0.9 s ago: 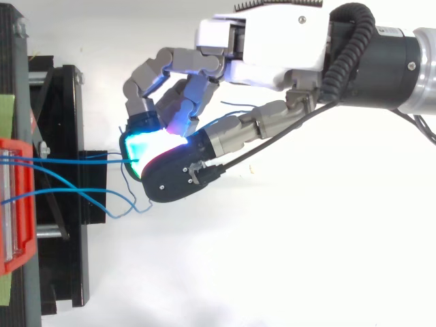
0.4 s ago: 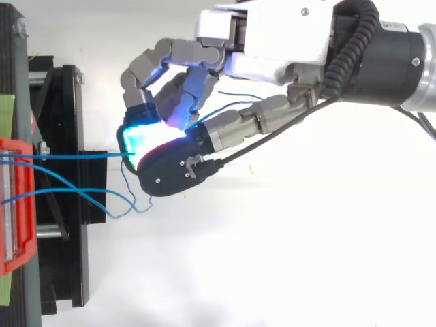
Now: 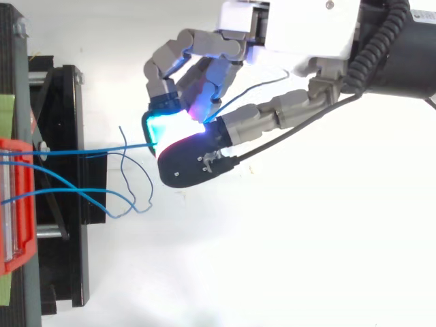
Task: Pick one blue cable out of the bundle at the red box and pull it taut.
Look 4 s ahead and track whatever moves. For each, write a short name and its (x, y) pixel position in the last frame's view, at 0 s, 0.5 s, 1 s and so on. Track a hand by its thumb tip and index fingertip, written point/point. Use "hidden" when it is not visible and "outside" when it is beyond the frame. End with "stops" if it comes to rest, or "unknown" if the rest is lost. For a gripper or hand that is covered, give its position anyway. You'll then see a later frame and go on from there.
blue cable: (147, 145) (151, 139) (151, 137) (151, 148) (151, 149) (146, 151) stops
robot hand: (163, 173)/(155, 153) (169, 167)/(162, 143) (172, 163)/(166, 140) (181, 171)/(174, 150) (181, 173)/(174, 151) (183, 174)/(176, 146) stops

